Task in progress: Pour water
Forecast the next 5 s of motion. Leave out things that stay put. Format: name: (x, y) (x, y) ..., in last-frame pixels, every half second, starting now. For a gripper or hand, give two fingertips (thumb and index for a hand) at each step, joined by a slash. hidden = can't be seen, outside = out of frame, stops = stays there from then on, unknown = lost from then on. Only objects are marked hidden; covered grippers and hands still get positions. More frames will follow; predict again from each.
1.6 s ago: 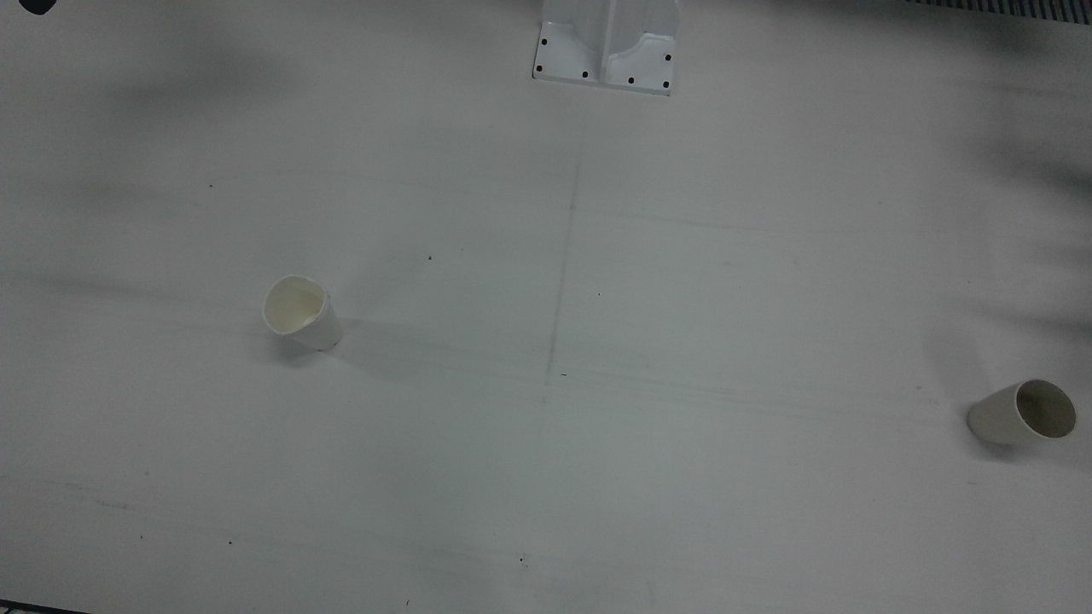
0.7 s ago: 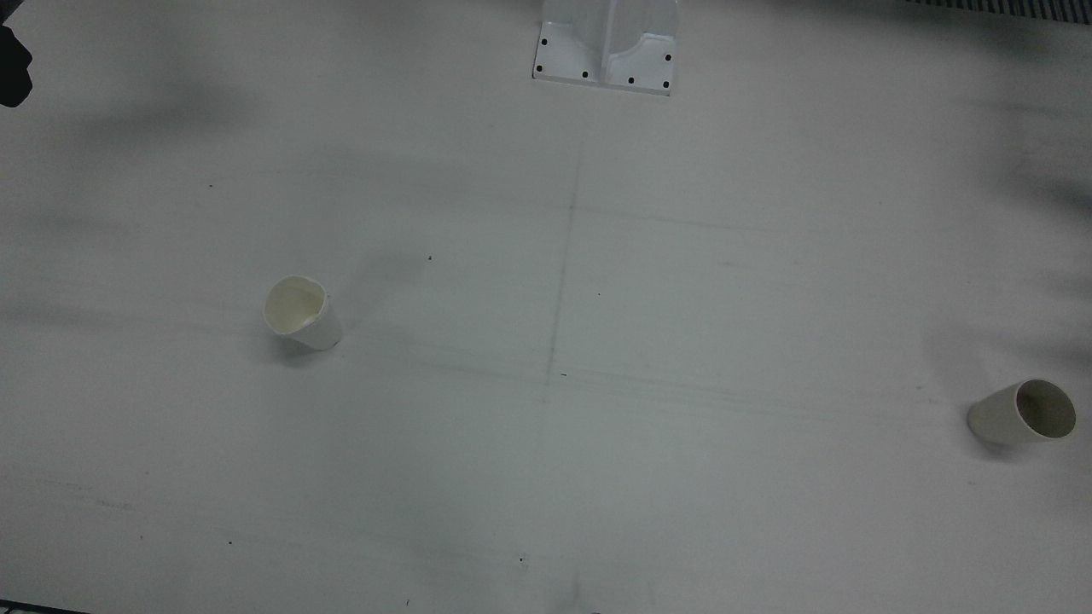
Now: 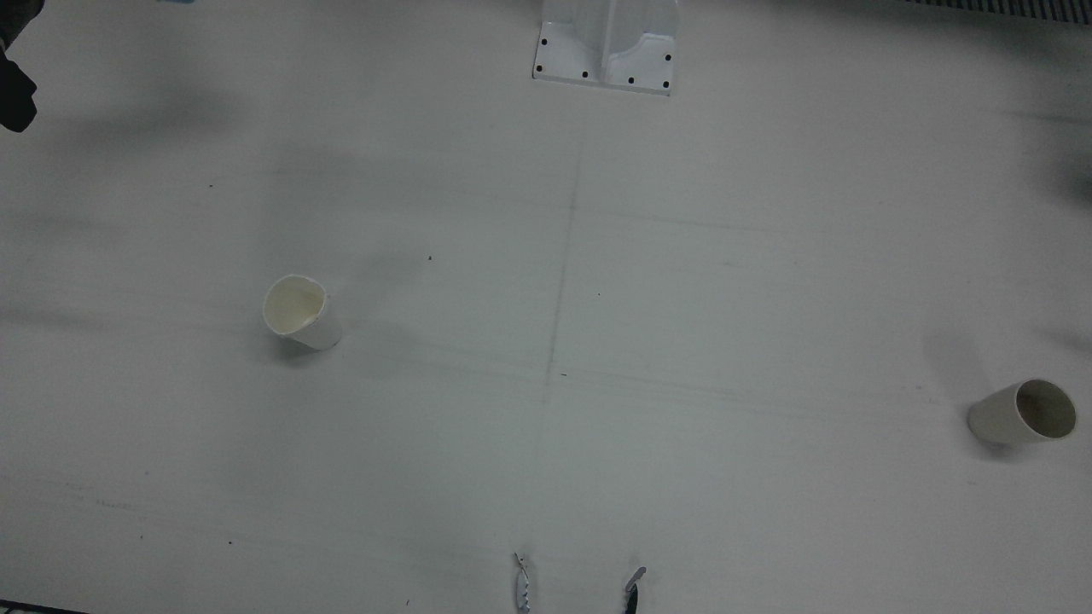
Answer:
left robot hand: outside outside outside (29, 157)/(0, 282) (32, 156)/(0, 284) (34, 154)/(0, 285) (39, 155)/(0, 290) (45, 157)/(0, 297) (52, 159)/(0, 304) (85, 173)/(5, 324) (143, 196)/(15, 355)
right robot hand: outside outside outside outside outside outside (999, 346)/(1048, 505) (992, 360)/(1024, 483) (986, 374)/(1001, 461) (984, 381)/(990, 447) (986, 384)/(992, 442)
two-finger gripper: (515, 554)/(643, 568) (508, 553)/(635, 564) (501, 552)/(627, 561) stops

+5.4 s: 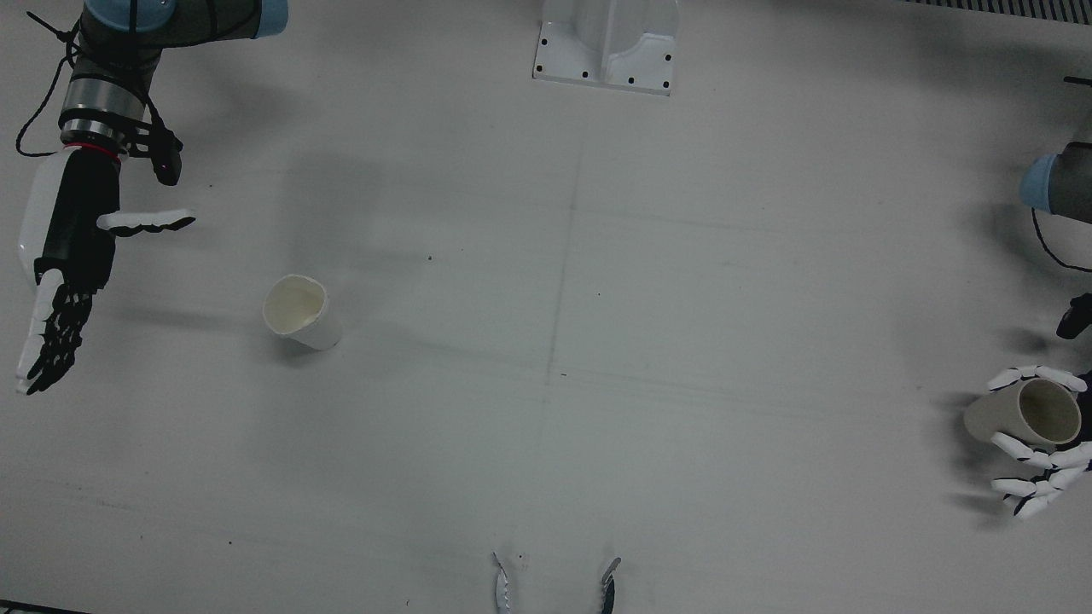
white paper cup: (302, 312) (302, 312) (302, 312) (302, 312) (302, 312) (302, 312) (302, 312) (302, 312) (309, 308) (316, 301) (279, 290)
beige paper cup: (1024, 411) (1033, 405) (1040, 400) (1043, 398) (1044, 397) (1044, 397) (1046, 397) (1047, 397) (1049, 397) (1049, 397) (1002, 384)
left robot hand: (194, 217)/(24, 384) (260, 236)/(108, 376) (310, 251)/(173, 370) (324, 256)/(193, 371) (336, 263)/(209, 376) (345, 273)/(221, 386) (350, 276)/(234, 386) (354, 279)/(247, 387) (363, 279)/(289, 358) (372, 277)/(338, 320) (342, 265)/(304, 310)
right robot hand: (988, 385)/(993, 437) (998, 378)/(1003, 429) (1006, 373)/(1011, 423) (1008, 372)/(1014, 422) (1010, 372)/(1015, 421) (1010, 372)/(1016, 421) (1012, 372)/(1018, 421) (1013, 372)/(1020, 421) (1015, 372)/(1023, 421) (1015, 371)/(1023, 421) (969, 357)/(971, 407)

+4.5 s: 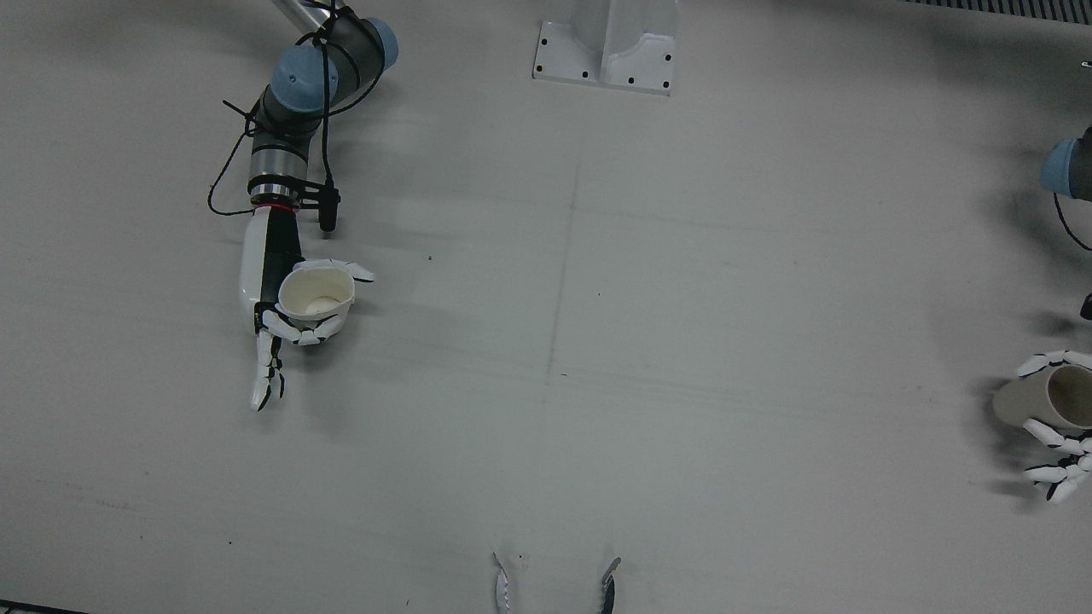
white paper cup: (317, 302) (281, 291) (244, 280) (223, 277) (235, 258) (297, 207) (359, 156) (375, 128) (373, 110) (368, 94) (305, 141)
beige paper cup: (1051, 397) (1004, 385) (957, 372) (824, 332) (701, 290) (625, 254) (549, 217) (524, 202) (518, 195) (516, 191) (574, 228)
left robot hand: (374, 278)/(340, 321) (343, 265)/(305, 310) (313, 253)/(271, 300) (289, 261)/(246, 300) (295, 255)/(256, 284) (351, 216)/(319, 234) (407, 177)/(382, 185) (419, 150)/(404, 165) (412, 127)/(408, 157) (404, 108)/(408, 152) (355, 154)/(335, 194)
right robot hand: (1017, 372)/(1025, 421) (971, 358)/(973, 408) (925, 344)/(921, 395) (819, 297)/(782, 349) (718, 251)/(655, 302) (647, 220)/(582, 265) (577, 188)/(508, 227) (554, 175)/(483, 212) (552, 170)/(478, 205) (552, 167)/(475, 200) (606, 199)/(533, 238)

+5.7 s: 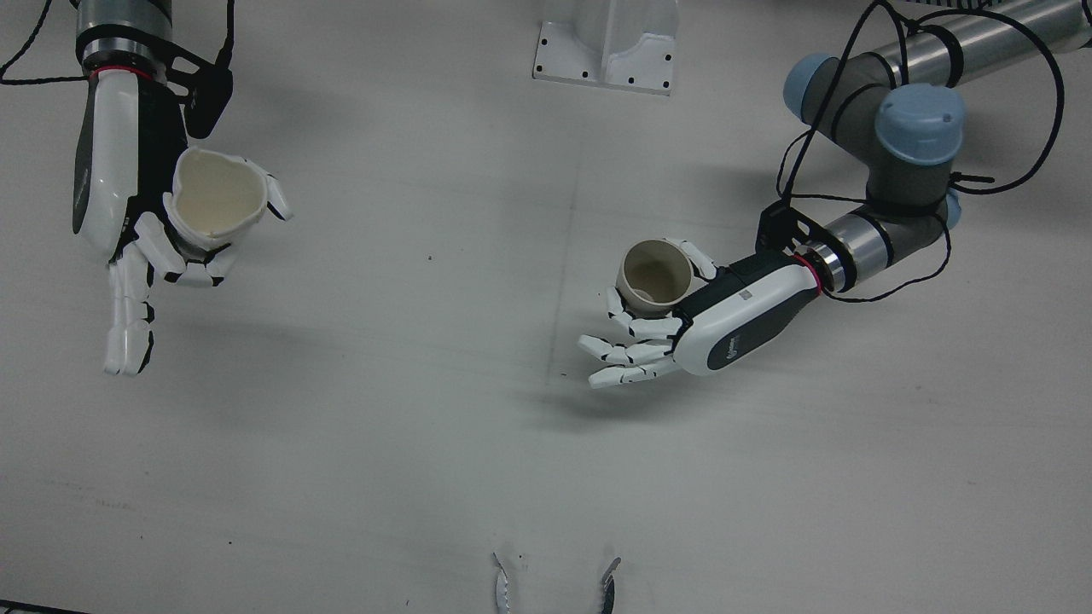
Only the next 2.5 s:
white paper cup: (218, 206) (302, 271) (385, 333) (458, 371) (526, 408) (557, 441)
beige paper cup: (653, 280) (859, 360) (1052, 435) (1074, 433) (1090, 438) (1084, 490)
left robot hand: (288, 217)/(234, 252) (293, 238)/(240, 295) (297, 258)/(246, 334) (304, 258)/(253, 336) (311, 257)/(260, 338) (317, 254)/(263, 341)
right robot hand: (681, 242)/(613, 292) (852, 330)/(827, 378) (1013, 413)/(1029, 459) (1037, 409)/(1055, 456) (1060, 407)/(1080, 460) (1075, 414)/(1090, 508)

